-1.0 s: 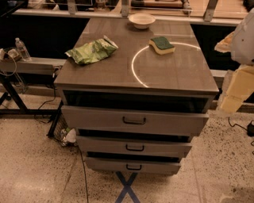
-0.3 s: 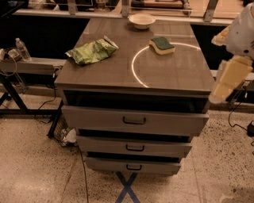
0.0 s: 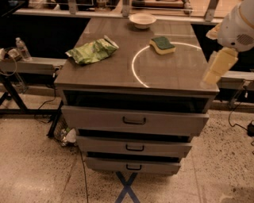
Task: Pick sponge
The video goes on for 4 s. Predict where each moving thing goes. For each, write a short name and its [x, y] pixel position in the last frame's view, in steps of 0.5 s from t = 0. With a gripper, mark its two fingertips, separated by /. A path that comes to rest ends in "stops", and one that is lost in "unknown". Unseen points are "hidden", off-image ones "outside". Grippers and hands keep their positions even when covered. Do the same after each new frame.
green and yellow sponge: [162, 45] [162, 45] [162, 45] [162, 45] [162, 45] [161, 45] [160, 43] [158, 41] [155, 33]
robot gripper with yellow fingers: [206, 86]/[203, 82] [193, 77]/[192, 73] [180, 69]/[180, 64] [166, 57]/[167, 50] [158, 53]/[160, 45] [153, 51]/[156, 42] [154, 49]/[156, 41] [154, 47]/[156, 40] [155, 39]/[156, 33]

